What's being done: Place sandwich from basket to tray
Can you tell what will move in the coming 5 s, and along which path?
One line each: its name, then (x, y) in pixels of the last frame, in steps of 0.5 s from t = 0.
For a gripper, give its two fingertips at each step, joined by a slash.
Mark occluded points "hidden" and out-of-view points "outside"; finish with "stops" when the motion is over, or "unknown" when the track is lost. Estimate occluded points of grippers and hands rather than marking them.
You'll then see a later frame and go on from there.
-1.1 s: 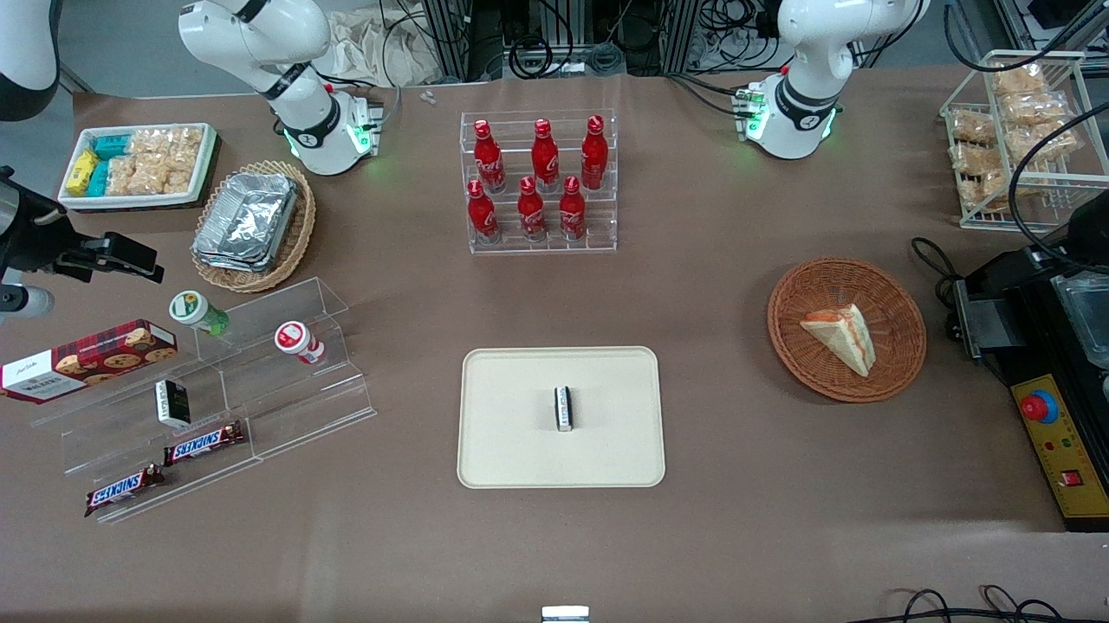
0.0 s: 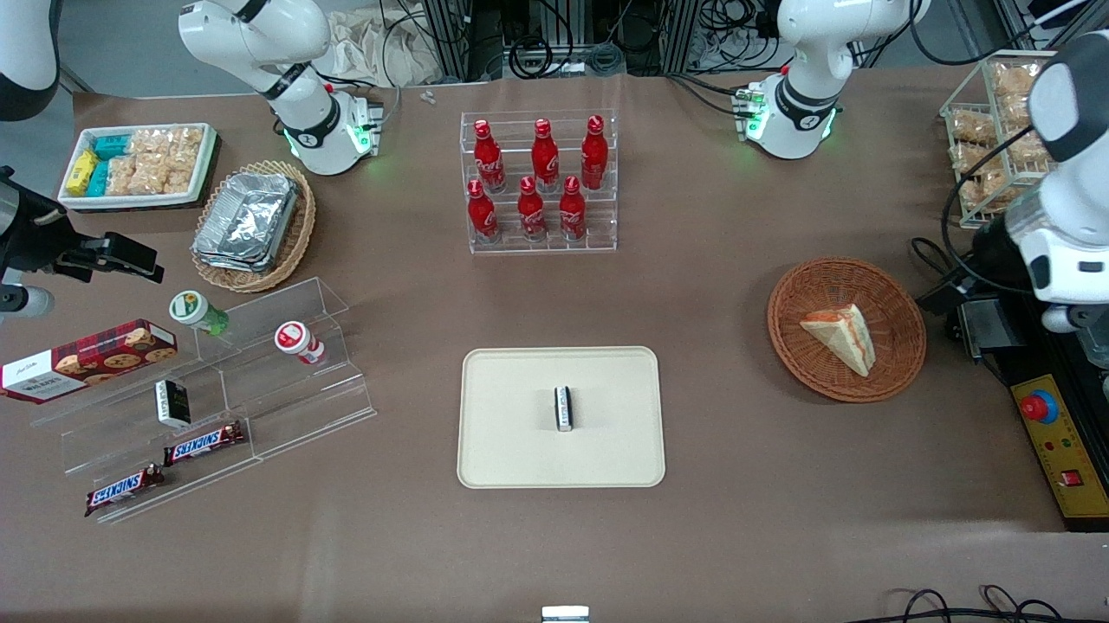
wrapped triangular sandwich: (842, 336) (842, 336) (842, 336) (842, 336) (842, 336) (842, 336) (842, 336) (845, 339) (871, 310) (794, 320) (693, 363)
gripper: (924, 308)/(963, 268) (882, 313)/(915, 275) (869, 314)/(901, 279) (856, 331)/(886, 298) (839, 339)/(865, 306) (831, 333)/(858, 302) (829, 338)/(853, 309) (835, 336)/(845, 324) (864, 302)/(872, 295) (774, 292)/(786, 288) (667, 358)/(678, 357)

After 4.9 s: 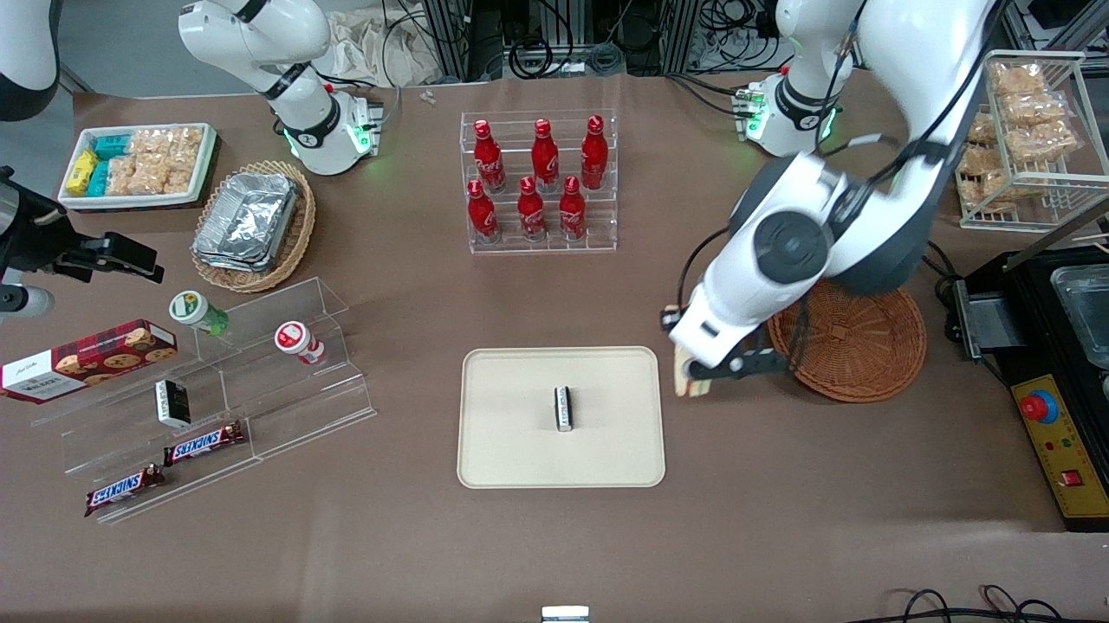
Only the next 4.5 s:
wrapped triangular sandwich: (693, 363) hidden (645, 419) stops
gripper: (685, 334)/(697, 332) (649, 391)/(658, 390) (642, 398)/(652, 397) (641, 401)/(651, 400) (636, 406)/(646, 405) (623, 409)/(659, 405) (645, 404)/(698, 397) (741, 364)/(799, 350) (869, 343)/(933, 331) (928, 335)/(992, 322)

